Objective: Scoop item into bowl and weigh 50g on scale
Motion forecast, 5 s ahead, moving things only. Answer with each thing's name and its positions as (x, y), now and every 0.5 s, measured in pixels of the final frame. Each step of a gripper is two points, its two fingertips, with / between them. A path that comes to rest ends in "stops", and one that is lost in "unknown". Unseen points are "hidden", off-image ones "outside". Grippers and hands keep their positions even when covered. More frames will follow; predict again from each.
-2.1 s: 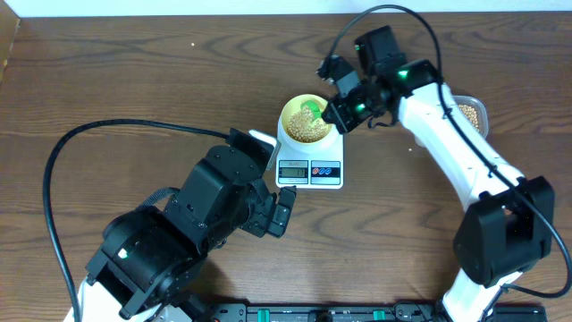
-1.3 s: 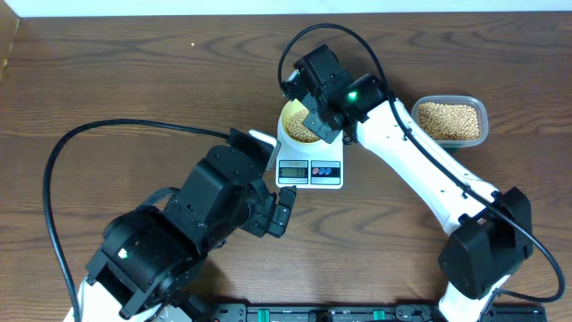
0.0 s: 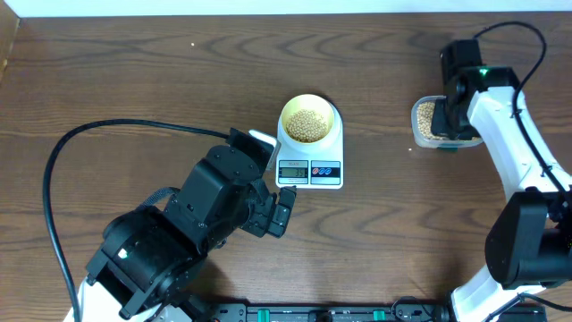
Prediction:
green scoop: hidden hidden (456, 131) (458, 127) (461, 120) (461, 118) (436, 115) (382, 107) (348, 95) (329, 105) (327, 114)
robot's right gripper: (459, 132)/(459, 132) (453, 134)/(453, 134) (461, 134)/(461, 134) (447, 128)/(447, 128) (467, 124)/(467, 124) (478, 130)/(478, 130) (447, 123)/(447, 123) (390, 113)/(390, 113) (356, 99)/(356, 99) (343, 104)/(343, 104) (336, 119)/(336, 119)

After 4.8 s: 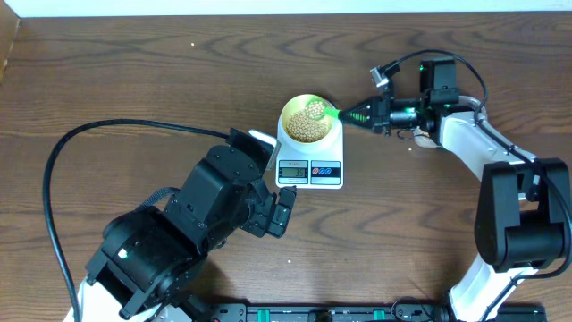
green scoop: (329, 112) (323, 118) (319, 119) (318, 116) (317, 117) (316, 116) (321, 106) (393, 58) (397, 60) (334, 95) (313, 106)
robot's right gripper: (339, 117)/(339, 117) (333, 127)/(333, 127) (325, 125)/(325, 125) (328, 120)/(328, 120) (330, 124)/(330, 124) (327, 120)/(327, 120) (323, 120)/(323, 120) (417, 42)/(417, 42) (400, 77)/(400, 77) (335, 91)/(335, 91) (321, 111)/(321, 111)

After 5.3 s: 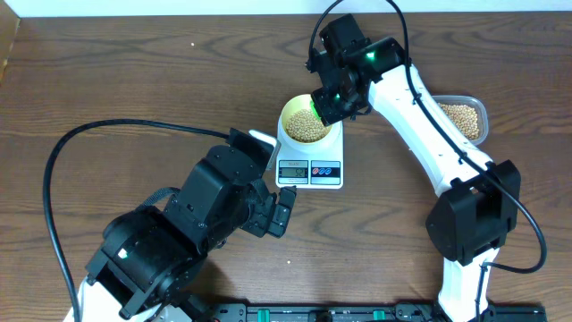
green scoop: (316, 108) hidden hidden (304, 119) (305, 117) (312, 112) (318, 108) (322, 104) (355, 93) (408, 94) (454, 101)
robot's right gripper: (326, 112)/(326, 112) (327, 117)/(327, 117) (320, 120)/(320, 120) (312, 126)/(312, 126) (312, 122)/(312, 122) (318, 113)/(318, 113) (315, 108)/(315, 108) (323, 108)/(323, 108) (372, 93)/(372, 93) (448, 94)/(448, 94) (475, 114)/(475, 114)

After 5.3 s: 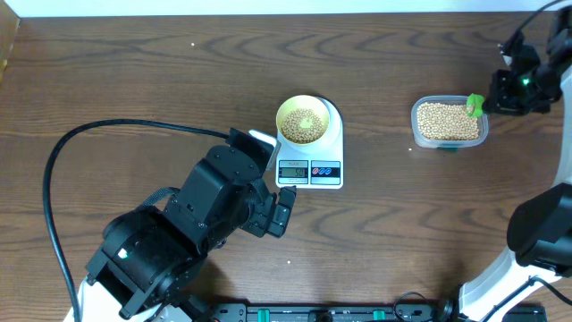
green scoop: (483, 106) (471, 114) (459, 123) (450, 130) stops
robot's right gripper: (485, 108)/(485, 108) (459, 107)/(459, 107) (452, 121)/(452, 121) (447, 135)/(447, 135) (421, 118)/(468, 115) (453, 122)/(519, 116) (462, 173)/(519, 185) (455, 186)/(506, 201) (451, 185)/(501, 200) (439, 185)/(489, 196) (438, 185)/(487, 193)

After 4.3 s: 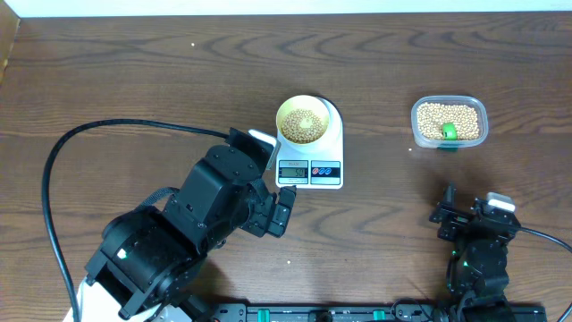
robot's left gripper: (245, 163)/(295, 187) (245, 163)/(295, 187) (245, 163)/(295, 187) (245, 163)/(295, 187) (245, 163)/(295, 188) (194, 180)/(248, 195) (87, 203)/(150, 191) (136, 175)/(185, 169) (161, 180)/(204, 176) stops
robot's right gripper: (449, 185)/(499, 199) (443, 184)/(492, 194) (432, 186)/(480, 192) stops

